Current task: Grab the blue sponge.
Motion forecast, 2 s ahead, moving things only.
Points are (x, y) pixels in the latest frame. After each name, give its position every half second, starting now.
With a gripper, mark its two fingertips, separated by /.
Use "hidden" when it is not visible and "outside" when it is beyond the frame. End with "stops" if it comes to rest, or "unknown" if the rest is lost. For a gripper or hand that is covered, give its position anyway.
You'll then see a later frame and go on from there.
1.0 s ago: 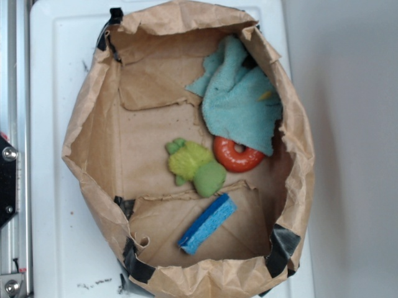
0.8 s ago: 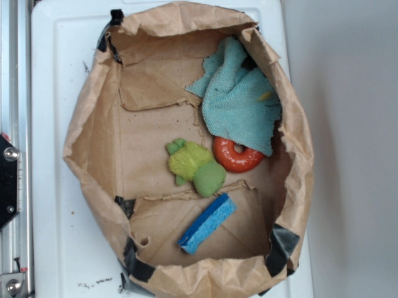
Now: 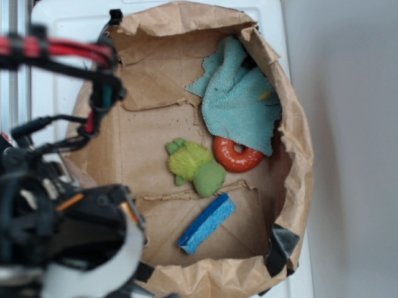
black robot gripper: (84, 183)/(112, 273) (157, 142)/(175, 242) (225, 99)/(221, 202) (236, 142)/(226, 235) (247, 185)/(231, 269)

